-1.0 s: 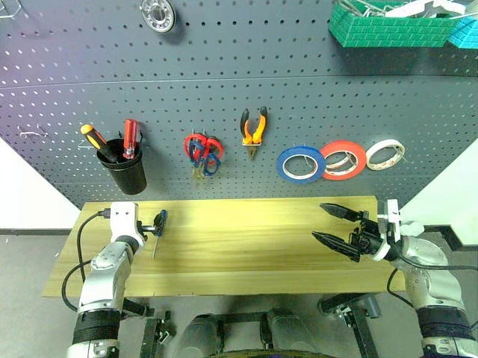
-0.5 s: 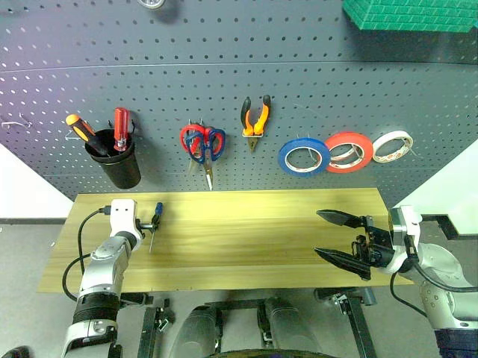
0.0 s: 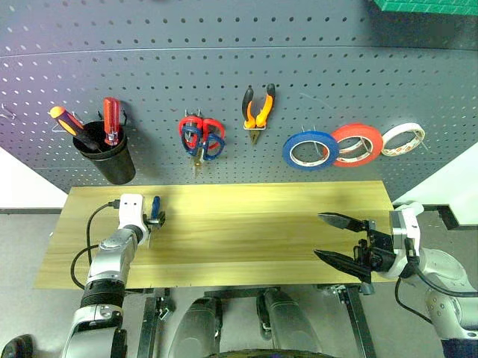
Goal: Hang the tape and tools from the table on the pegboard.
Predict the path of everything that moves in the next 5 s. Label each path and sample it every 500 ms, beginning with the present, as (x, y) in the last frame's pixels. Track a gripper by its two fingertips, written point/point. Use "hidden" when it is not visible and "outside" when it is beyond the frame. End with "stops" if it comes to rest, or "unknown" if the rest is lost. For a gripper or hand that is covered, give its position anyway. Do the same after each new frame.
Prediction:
blue-handled screwdriver: (154, 213) (153, 210) (155, 213) (156, 223) (164, 217) (167, 203) (161, 182) (142, 135) (111, 91) (96, 87) (105, 92)
left gripper: (150, 216)/(158, 216) (150, 213)/(158, 213) (150, 213)/(160, 213) (151, 221)/(161, 221) (159, 213)/(170, 216) (163, 199)/(174, 202) (157, 177)/(169, 181) (136, 131)/(149, 135) (104, 89)/(119, 95) (89, 84)/(104, 89) (99, 91)/(114, 95)
right gripper: (314, 251)/(317, 215) (315, 251)/(321, 215) (317, 247)/(323, 213) (317, 244)/(323, 209) (313, 233)/(317, 199) (312, 222)/(316, 190) (313, 216)/(317, 185) (313, 210)/(316, 181) (315, 207)/(315, 180) (323, 201)/(320, 174) (320, 202)/(318, 175)

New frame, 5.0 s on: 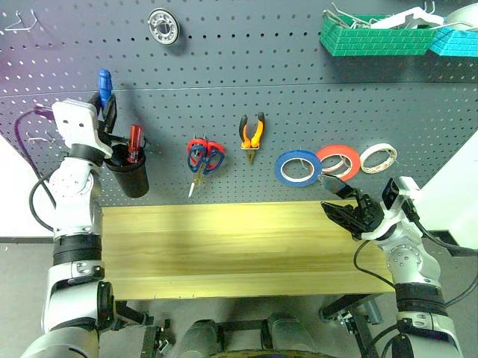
blue-handled screwdriver: (105, 92) (115, 121) (127, 147) (134, 152) (136, 153) (136, 153) (137, 152) (140, 152) (142, 152) (136, 153) (122, 158)
left gripper: (99, 91)/(114, 95) (108, 118)/(123, 121) (106, 127)/(135, 133) (97, 106)/(140, 115) (148, 132)/(185, 142) (165, 177)/(197, 189) (149, 205)/(181, 212) (149, 210)/(180, 216) (152, 208)/(183, 215) (163, 200)/(192, 209) (170, 196)/(198, 206)
right gripper: (320, 202)/(318, 175) (320, 203)/(318, 176) (320, 204)/(318, 176) (320, 204)/(319, 176) (317, 206)/(325, 186) (313, 204)/(333, 200) (314, 225)/(344, 224) (313, 227)/(343, 226) (313, 227)/(343, 225) (316, 218)/(345, 219) (320, 223)/(349, 223)

